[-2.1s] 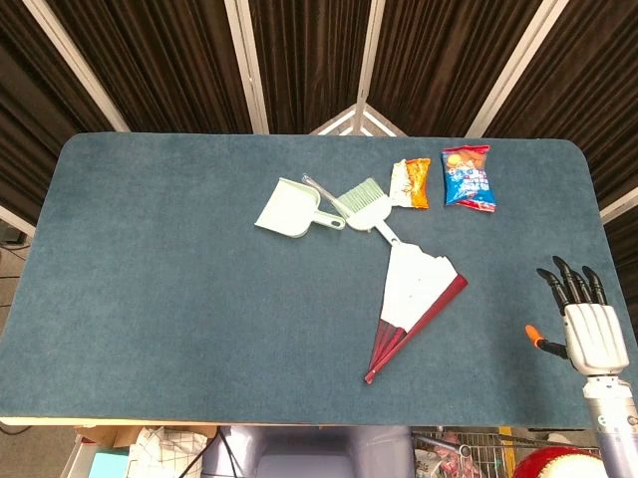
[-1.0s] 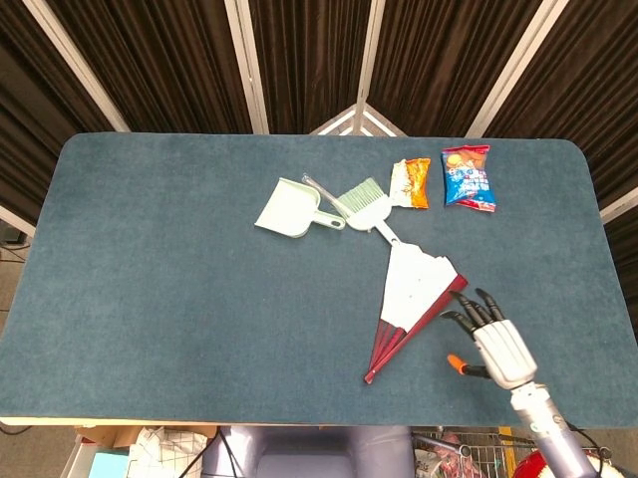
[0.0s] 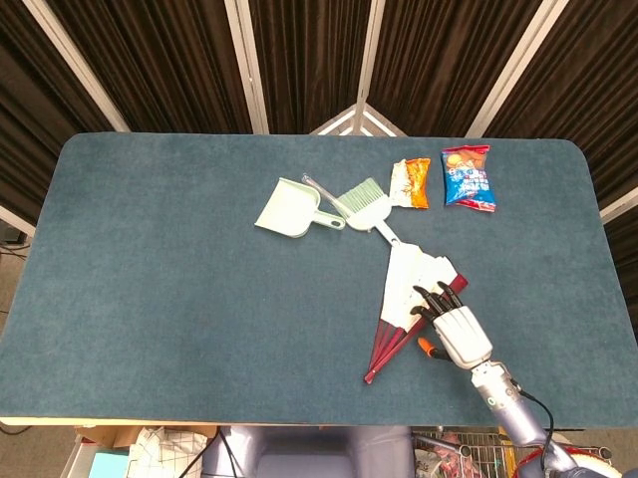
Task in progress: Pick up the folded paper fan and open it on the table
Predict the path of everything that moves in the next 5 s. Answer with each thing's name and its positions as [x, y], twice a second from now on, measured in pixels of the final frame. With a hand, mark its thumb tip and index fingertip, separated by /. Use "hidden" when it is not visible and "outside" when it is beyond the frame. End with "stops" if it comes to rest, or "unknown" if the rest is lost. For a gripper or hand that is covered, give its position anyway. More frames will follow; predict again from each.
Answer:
white paper fan with red ribs: [412, 298] [412, 298] [412, 298] [414, 298] [419, 293] [429, 274] [421, 247] [373, 240] [318, 255] [270, 275] [254, 294]
left robot hand: outside outside outside outside outside outside [15, 341]/[0, 274] [68, 322]/[43, 254] [117, 311]/[101, 246] [178, 313]/[173, 261] [226, 325]/[224, 279]
right robot hand: [420, 340]/[412, 313] [422, 338]/[414, 312] [420, 336]/[412, 312] [419, 331]/[417, 319] [421, 325]/[420, 313] [424, 295]/[423, 285] [419, 249]/[418, 240] [374, 238]/[374, 228] [320, 253]/[319, 242] [271, 275]/[270, 264] [253, 294]/[251, 283]

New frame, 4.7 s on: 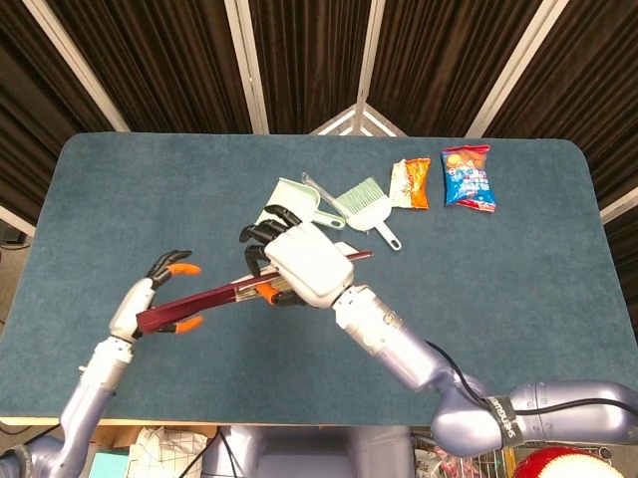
white paper fan with red ribs: [259, 286] [250, 300] [253, 303] [261, 296] [282, 271] [283, 273] [270, 294] [264, 303] [269, 304] [276, 305] [286, 297]
left robot hand: [201, 318]/[199, 270] [242, 331]/[241, 286] [254, 329]/[247, 289] [258, 333]/[251, 291] [233, 335]/[225, 278] [219, 321]/[213, 257] [235, 313]/[231, 249] [264, 330]/[258, 268] [272, 322]/[266, 282] [275, 316]/[271, 292] [258, 311]/[264, 288]
right robot hand: [258, 286]/[256, 275] [250, 300]/[248, 289] [255, 302]/[253, 291] [265, 290]/[263, 280] [284, 270]/[283, 259] [286, 272]/[285, 262] [273, 293]/[271, 282] [267, 301]/[265, 290] [275, 300]/[273, 289] [284, 298]/[282, 288] [299, 292]/[297, 282]

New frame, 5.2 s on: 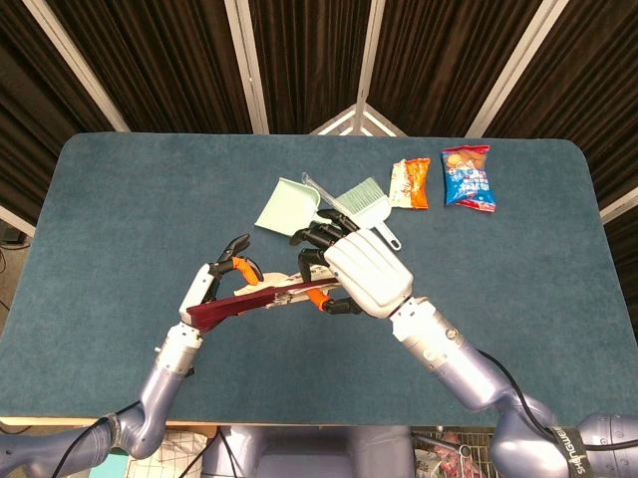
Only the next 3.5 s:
white paper fan with red ribs: [287, 293] [286, 271] [299, 241] [304, 230] [311, 224] [330, 228] [356, 244] [366, 249]
left robot hand: [244, 307]/[256, 283] [217, 275]/[219, 264] [191, 263]/[190, 253] [191, 254]/[190, 245] [196, 256]/[195, 247] [201, 258]/[204, 240] [195, 256]/[197, 216] [183, 255]/[176, 206]
right robot hand: [308, 290]/[307, 280] [339, 272]/[338, 262] [373, 240]/[373, 231] [389, 236]/[388, 227] [400, 236]/[400, 227] [414, 242]/[408, 228] [440, 254]/[425, 220] [470, 257]/[450, 204]

